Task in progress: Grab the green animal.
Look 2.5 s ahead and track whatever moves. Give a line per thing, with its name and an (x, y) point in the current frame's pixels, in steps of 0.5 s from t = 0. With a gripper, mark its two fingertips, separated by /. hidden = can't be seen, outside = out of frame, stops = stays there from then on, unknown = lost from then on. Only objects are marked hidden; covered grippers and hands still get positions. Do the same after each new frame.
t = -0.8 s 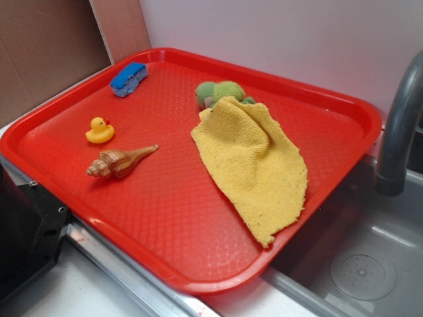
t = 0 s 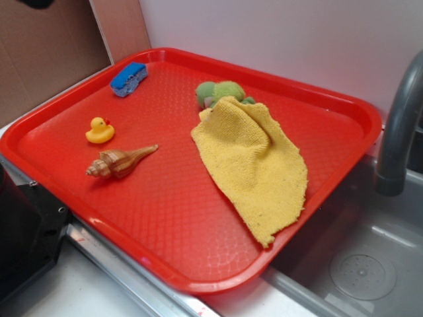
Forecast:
green plush turtle: (223, 96) (223, 96) (223, 96) (223, 97) (229, 98) (224, 83)
robot's right gripper: outside/(44, 6) (88, 8)/(102, 29) (169, 38)/(168, 65) (208, 70)/(205, 96) (222, 98)/(217, 123) (201, 73)/(200, 91)

